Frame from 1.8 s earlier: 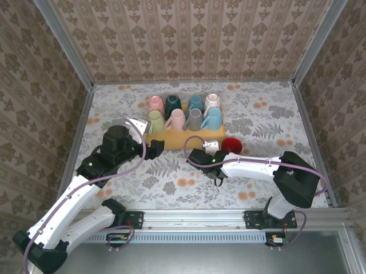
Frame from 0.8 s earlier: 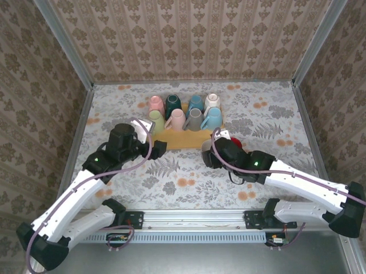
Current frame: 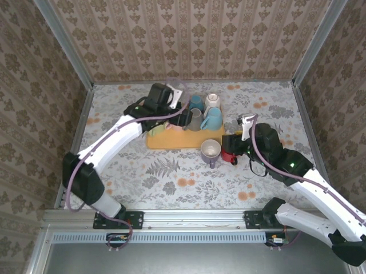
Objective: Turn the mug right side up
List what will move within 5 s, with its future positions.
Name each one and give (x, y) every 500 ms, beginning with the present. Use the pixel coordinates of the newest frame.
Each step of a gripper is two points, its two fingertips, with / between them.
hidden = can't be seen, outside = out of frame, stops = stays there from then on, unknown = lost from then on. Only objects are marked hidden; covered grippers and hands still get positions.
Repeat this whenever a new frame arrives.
robot's left gripper: (174, 111)/(189, 116) (184, 107)/(198, 113) (201, 110)/(212, 118) (205, 114)/(216, 121) (208, 115)/(219, 123) (208, 118)/(220, 124) (209, 120)/(219, 125) (207, 121)/(215, 126) (208, 122)/(210, 124) stops
robot's right gripper: (224, 136)/(235, 133) (228, 134)/(239, 132) (234, 134)/(245, 132) (238, 138)/(250, 136) (239, 139)/(250, 137) (238, 139)/(249, 137) (238, 140)/(249, 139) (238, 143)/(249, 142) stops

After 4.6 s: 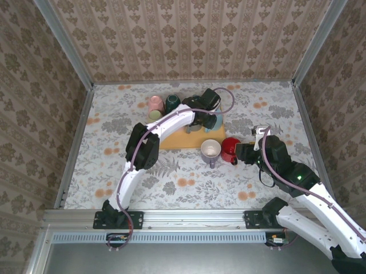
light blue mug: (214, 120) (213, 121) (201, 116) (174, 105) (155, 107) (141, 117) (144, 118) (147, 120) (150, 122) (152, 124) (153, 128)
robot's left gripper: (206, 121)/(211, 124) (208, 122)/(210, 122) (204, 122)/(205, 123) (187, 111)/(189, 111) (148, 119)/(149, 119) (142, 129)/(142, 128) (145, 130)/(145, 130) (148, 131)/(148, 131) (151, 134)/(150, 134) (153, 137)/(153, 137) (154, 141)/(154, 140)
robot's right gripper: (238, 144)/(249, 144) (238, 144)/(249, 143) (238, 144)/(249, 143) (231, 141)/(242, 139) (194, 141)/(202, 140) (181, 141)/(187, 142) (171, 146)/(179, 147) (162, 140)/(168, 142) (163, 132)/(167, 133) (162, 133)/(163, 133) (164, 136)/(164, 136)

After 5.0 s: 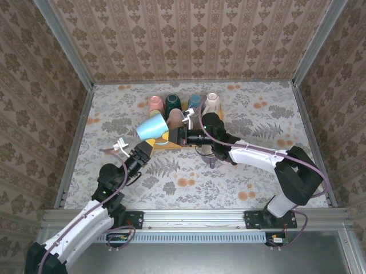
light blue mug: (153, 128) (164, 136) (175, 144) (186, 151) (190, 149) stops
robot's left gripper: (154, 142)/(154, 140) (148, 148)/(154, 144) (131, 141)/(146, 138) (128, 141)/(145, 139) (130, 142)/(147, 140) (132, 142)/(148, 139) (133, 142)/(149, 140) (155, 130)/(172, 130) (172, 119)/(188, 121) (186, 121)/(198, 124) (189, 121)/(199, 124)
robot's right gripper: (164, 136)/(164, 136) (183, 139)/(184, 139) (186, 156)/(188, 155) (188, 162)/(190, 162) (194, 158)/(196, 158) (192, 158)/(197, 157) (186, 156)/(198, 152) (196, 149)/(207, 145) (209, 149)/(220, 146) (220, 148)/(231, 145) (224, 148)/(235, 146)

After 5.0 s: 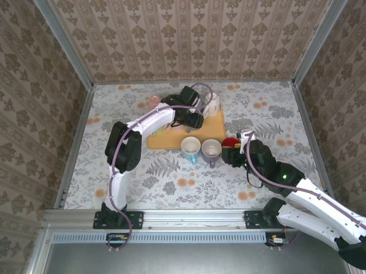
gray mug: (194, 119) (195, 119) (194, 119) (189, 103) (190, 98) (190, 99) (189, 99) (197, 108) (171, 137) (165, 151) (169, 152)
robot's left gripper: (189, 121)/(199, 124) (190, 125)/(192, 126) (189, 126)/(190, 126) (186, 113)/(187, 113) (189, 106)/(189, 106) (189, 113)/(189, 113) (190, 113)/(190, 113) (179, 125)/(183, 127) (128, 130)/(145, 131) (110, 135)/(129, 134) (110, 136)/(128, 135)
robot's right gripper: (224, 148)/(235, 145) (223, 146)/(234, 145) (223, 147)/(233, 146) (214, 145)/(223, 144) (198, 126)/(203, 128) (195, 115)/(197, 118) (193, 112)/(193, 112) (200, 120)/(201, 121) (178, 149)/(180, 148) (168, 164)/(171, 163) (173, 164)/(175, 163)

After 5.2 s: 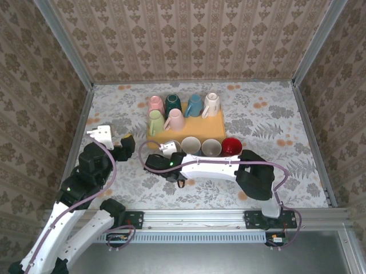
pale pink mug: (176, 119) (176, 119) (176, 119) (176, 119) (176, 119) (176, 119) (176, 119) (176, 119) (179, 120) (183, 122) (183, 119)
robot's left gripper: (110, 136)/(129, 135) (110, 136)/(129, 135) (110, 135)/(129, 134) (112, 135)/(130, 134) (130, 137)/(147, 138) (149, 121)/(166, 123) (167, 118)/(183, 121) (167, 116)/(184, 119) (173, 122)/(187, 123) (177, 125)/(184, 126) (175, 122)/(183, 123)
robot's right gripper: (175, 162)/(177, 161) (174, 160)/(177, 160) (167, 161)/(178, 157) (168, 158)/(183, 153) (186, 146)/(202, 141) (203, 139)/(218, 136) (213, 142)/(229, 138) (214, 144)/(229, 140) (214, 145)/(229, 141) stops

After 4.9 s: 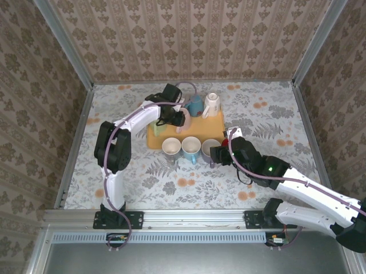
pale pink mug: (183, 119) (182, 119) (180, 117) (178, 110) (178, 99) (180, 94) (185, 97) (189, 101) (190, 116) (160, 138) (149, 149)
robot's left gripper: (177, 122)/(181, 123) (176, 124)/(181, 125) (178, 124)/(179, 124) (172, 114)/(173, 114) (174, 108)/(175, 108) (175, 102)/(175, 102) (179, 108)/(179, 108) (182, 113)/(182, 113) (161, 117)/(171, 121) (98, 131)/(118, 124) (73, 141)/(92, 129)
robot's right gripper: (213, 147)/(228, 144) (214, 147)/(228, 144) (215, 147)/(229, 143) (216, 146)/(230, 143) (205, 134)/(216, 134) (190, 115)/(193, 120) (189, 110)/(190, 114) (188, 112)/(188, 112) (194, 128)/(196, 128) (168, 154)/(170, 152) (150, 159)/(152, 157)

